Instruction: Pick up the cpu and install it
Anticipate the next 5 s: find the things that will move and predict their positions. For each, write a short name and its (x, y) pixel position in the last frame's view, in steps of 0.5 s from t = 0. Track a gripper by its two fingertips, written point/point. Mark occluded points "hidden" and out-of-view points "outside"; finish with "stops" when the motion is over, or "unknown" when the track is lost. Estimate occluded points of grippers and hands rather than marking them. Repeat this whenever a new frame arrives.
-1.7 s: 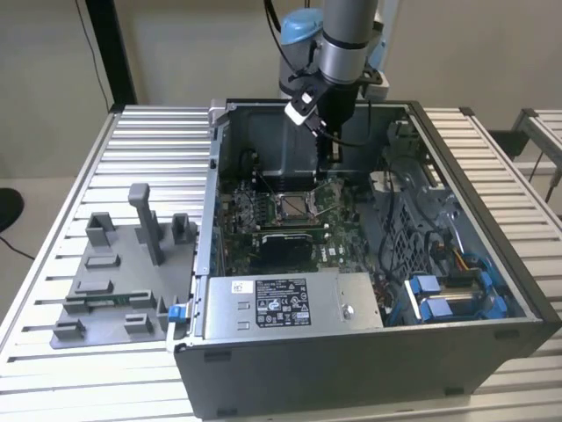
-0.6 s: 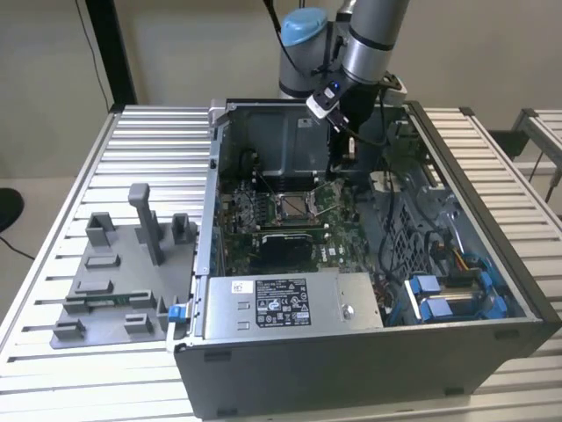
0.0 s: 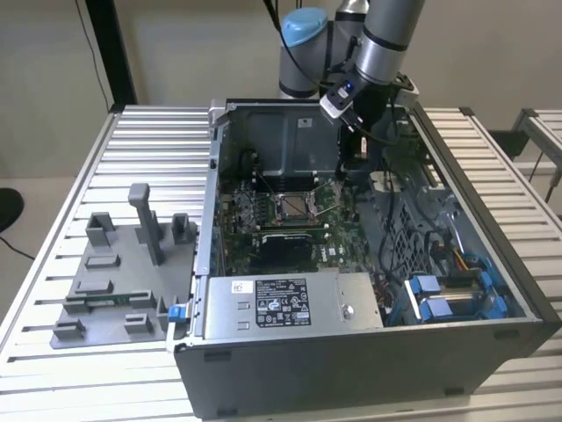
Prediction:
gripper: (321, 161)/(321, 161) (327, 161)/(327, 161) (333, 162)/(333, 162) (336, 164)/(336, 164) (336, 168)/(336, 168) (334, 170)/(334, 170) (333, 173)/(333, 173) (332, 174)/(332, 174) (331, 175)/(331, 175) stops

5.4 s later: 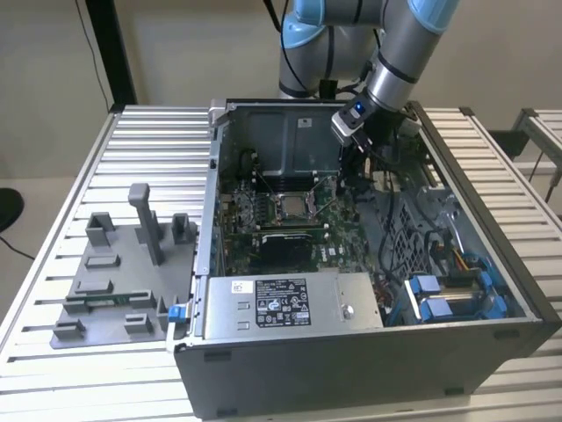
gripper: (324, 174)/(324, 174) (322, 173)/(322, 173) (320, 172)/(320, 172) (319, 171)/(319, 171) (318, 170)/(318, 170) (317, 169)/(317, 169) (316, 169)/(316, 169) (315, 168)/(315, 168) (313, 168)/(313, 168) (311, 168)/(311, 168) (308, 168)/(308, 168)

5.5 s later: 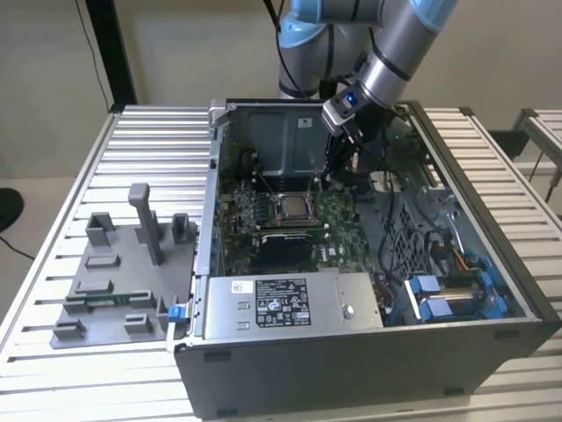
metal CPU socket load plate: (314, 190) (313, 189) (312, 189) (310, 189) (308, 190) (304, 194) (300, 199) (297, 205) stops
thin metal socket lever: (291, 221) (291, 221) (291, 221) (291, 221) (291, 221) (291, 218) (292, 214) (292, 211) stops
gripper: (306, 168)/(306, 168) (303, 168)/(303, 168) (301, 168)/(301, 168) (298, 168)/(298, 168) (296, 167)/(296, 167) (295, 167)/(295, 167) (294, 167)/(294, 167) (293, 167)/(293, 167) (293, 167)/(293, 167) stops

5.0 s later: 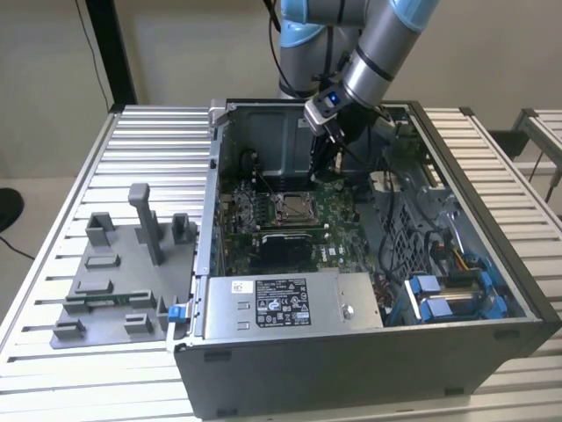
gripper: (289, 167)/(289, 167) (286, 167)/(286, 167) (279, 167)/(279, 167) (270, 168)/(270, 168) (273, 170)/(273, 170) (266, 172)/(266, 172) (257, 173)/(257, 173) (256, 175)/(256, 175) stops

